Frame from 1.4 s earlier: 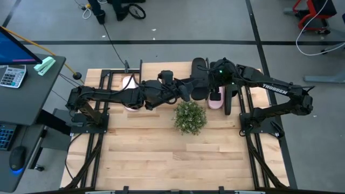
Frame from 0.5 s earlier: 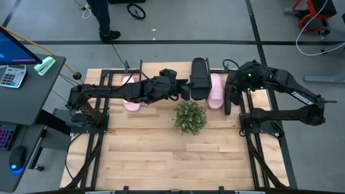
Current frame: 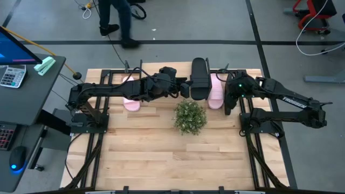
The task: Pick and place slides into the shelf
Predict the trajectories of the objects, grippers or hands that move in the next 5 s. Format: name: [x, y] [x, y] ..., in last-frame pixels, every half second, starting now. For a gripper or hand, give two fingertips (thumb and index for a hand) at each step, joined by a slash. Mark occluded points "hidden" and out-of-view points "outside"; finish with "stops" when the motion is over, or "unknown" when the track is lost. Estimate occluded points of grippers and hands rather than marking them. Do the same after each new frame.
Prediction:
black slide sandal: [229, 95] [229, 95] [229, 95] [229, 95] [229, 95] [229, 95] [229, 95] [229, 95] [229, 95] [229, 95] [230, 85]
robot's left gripper: [187, 78]/[192, 80] [186, 75]/[191, 77] [182, 75]/[188, 78] [183, 78]/[187, 83] [183, 80]/[187, 85] stops
robot's right gripper: [225, 95]/[229, 91] [229, 90]/[234, 87] [229, 88]/[235, 85] [227, 93]/[233, 93] [225, 95]/[233, 96] [226, 94]/[235, 95] [227, 94]/[236, 95] [225, 96]/[233, 98] [226, 93]/[235, 95] [228, 93]/[233, 94] [228, 91]/[231, 92]

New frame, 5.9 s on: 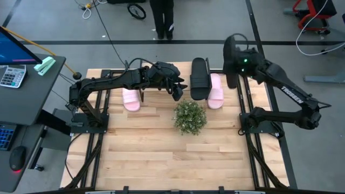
black slide sandal: [231, 62] [223, 45] [206, 40] [192, 41] [187, 43] [184, 47] [182, 51] stops
robot's left gripper: [184, 80]/[187, 86] [187, 79]/[190, 84] [187, 65]/[189, 70] [174, 47]/[176, 51] [165, 37]/[166, 41] [165, 35]/[167, 42] [174, 41]/[175, 49] [175, 41]/[176, 46] stops
robot's right gripper: [230, 64]/[233, 64] [225, 46]/[228, 45] [205, 46]/[207, 44] [197, 41]/[197, 39] [194, 51]/[193, 49] [190, 58]/[189, 55] [190, 58]/[189, 55] [189, 59]/[188, 56] [189, 60]/[188, 57] [190, 60]/[187, 54] [194, 59]/[191, 53]

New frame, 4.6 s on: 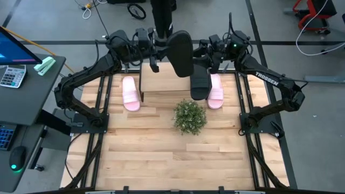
black slide sandal: [181, 54] [181, 53] [179, 52] [178, 52] [183, 59] [188, 66] [186, 65] stops
robot's left gripper: [175, 41]/[176, 45] [175, 41]/[175, 45] [175, 41]/[175, 45] [176, 45]/[176, 49] [183, 65]/[183, 68] [187, 74]/[187, 77] [187, 72]/[187, 75] [186, 69]/[185, 72] stops
robot's right gripper: [190, 60]/[187, 54] [195, 58]/[192, 52] [199, 55]/[196, 50] [207, 58]/[209, 54] [211, 58]/[213, 54] [210, 60]/[213, 57] [207, 62]/[211, 59] stops

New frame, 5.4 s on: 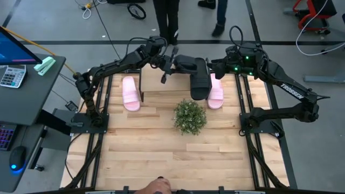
black slide sandal: [185, 64] [184, 68] [182, 71] [180, 73] [180, 75] [182, 78] stops
human hand: [170, 190]/[165, 180] [167, 192]/[162, 183] [157, 192]/[162, 187] outside outside outside outside outside outside outside outside
robot's left gripper: [186, 70]/[185, 73] [184, 75]/[183, 78] [182, 79]/[180, 81] [179, 82]/[177, 85] [177, 86]/[175, 89] [180, 93]/[177, 96] [180, 93]/[177, 97] [180, 89]/[177, 94] [180, 83]/[178, 88] [170, 74]/[169, 79] [170, 80]/[169, 85]
robot's right gripper: [207, 64]/[211, 61] [207, 64]/[211, 61] [207, 64]/[211, 61] [207, 64]/[211, 61] [206, 66]/[210, 63] [206, 67]/[210, 63] [206, 67]/[210, 64] [206, 68]/[210, 65] [206, 69]/[211, 65] [206, 69]/[211, 65] [206, 74]/[211, 70]

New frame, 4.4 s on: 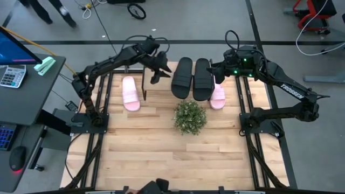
robot's left gripper: [172, 73]/[171, 77] [169, 79]/[169, 84] [172, 83]/[172, 87] [171, 81]/[171, 85] [172, 81]/[171, 86] [169, 82]/[169, 88] [173, 84]/[173, 89] [172, 85]/[172, 90] [167, 80]/[168, 86] [157, 79]/[157, 84] [151, 82]/[152, 87]
robot's right gripper: [206, 69]/[211, 66] [206, 72]/[210, 68] [217, 81]/[222, 76] [217, 81]/[222, 76] [216, 81]/[222, 77] [215, 83]/[221, 78] [215, 83]/[221, 78] [215, 83]/[221, 78] [215, 83]/[221, 79] [217, 83]/[223, 79] [218, 85]/[224, 83]

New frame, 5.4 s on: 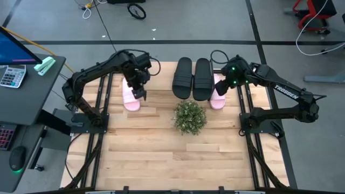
pink slide sandal: [130, 94] [130, 94] [130, 94] [130, 94] [130, 94] [130, 93] [128, 90] [126, 87] [125, 73] [125, 48] [131, 26]
robot's left gripper: [139, 91]/[140, 95] [134, 83]/[136, 87] [125, 72]/[127, 73] [125, 87]/[129, 88] [127, 90]/[131, 93] [128, 90]/[131, 93] [129, 93]/[131, 95] [129, 94]/[130, 94] [127, 72]/[127, 73] [126, 48]/[126, 49] [131, 25]/[131, 25]
robot's right gripper: [215, 87]/[220, 83] [213, 88]/[216, 83] [212, 87]/[216, 83] [208, 88]/[212, 83] [207, 88]/[210, 85] [205, 90]/[210, 88] [205, 91]/[209, 88] [206, 90]/[210, 87] [206, 90]/[210, 86] [206, 88]/[211, 84] [202, 73]/[208, 70]

